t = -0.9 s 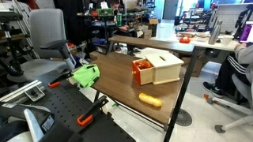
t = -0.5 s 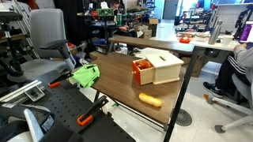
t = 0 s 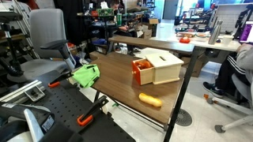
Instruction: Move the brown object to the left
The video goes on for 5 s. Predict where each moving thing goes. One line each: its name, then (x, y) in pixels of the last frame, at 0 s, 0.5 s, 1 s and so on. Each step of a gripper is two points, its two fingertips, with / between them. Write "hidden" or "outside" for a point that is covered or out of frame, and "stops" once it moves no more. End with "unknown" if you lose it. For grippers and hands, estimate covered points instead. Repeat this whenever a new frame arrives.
golden brown bread roll: (150, 100) (150, 100) (150, 100) (150, 100) (150, 100) (150, 100) (150, 100) (150, 100) (150, 97) (151, 91) (151, 85)
gripper: outside outside outside (128, 16)/(117, 9) (156, 51)/(149, 37) (153, 84)/(151, 67) (150, 99)/(150, 83) (151, 104)/(152, 88) (152, 106)/(153, 93) (153, 102)/(154, 96) (154, 95)/(155, 89)

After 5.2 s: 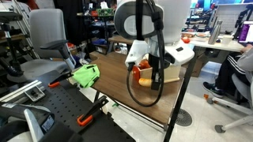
golden brown bread roll: (151, 83) (133, 67) (116, 52) (105, 48) (106, 48) (112, 54) (116, 59) (119, 62) stops
gripper: (153, 89)/(154, 83) (141, 69)/(141, 64) (120, 56)/(119, 52) (108, 50)/(106, 47) (111, 51)/(109, 48) (116, 57)/(114, 54) (120, 62)/(118, 60) (123, 64)/(121, 62) (125, 64)/(121, 59) (120, 58)/(115, 53) unknown

